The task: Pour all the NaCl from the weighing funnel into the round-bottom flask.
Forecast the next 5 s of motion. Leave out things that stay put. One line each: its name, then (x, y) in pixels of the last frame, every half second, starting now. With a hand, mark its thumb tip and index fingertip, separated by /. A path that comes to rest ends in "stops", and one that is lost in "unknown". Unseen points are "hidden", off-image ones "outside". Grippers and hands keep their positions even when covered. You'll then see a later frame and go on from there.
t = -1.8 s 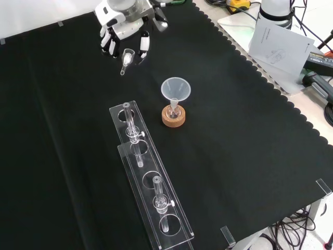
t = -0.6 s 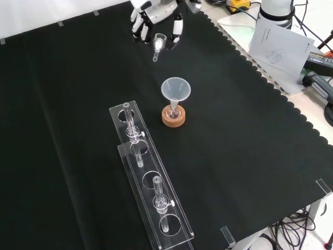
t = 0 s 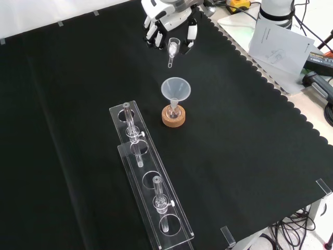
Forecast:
glass weighing funnel: (173, 49) (174, 54) (176, 57) (177, 58) (178, 58) (180, 59) stops
five-fingered robot hand: (184, 52)/(161, 47) (184, 56)/(163, 53) (185, 59)/(165, 56) (187, 59)/(166, 57) (188, 59)/(167, 57) (189, 60)/(169, 58) stops

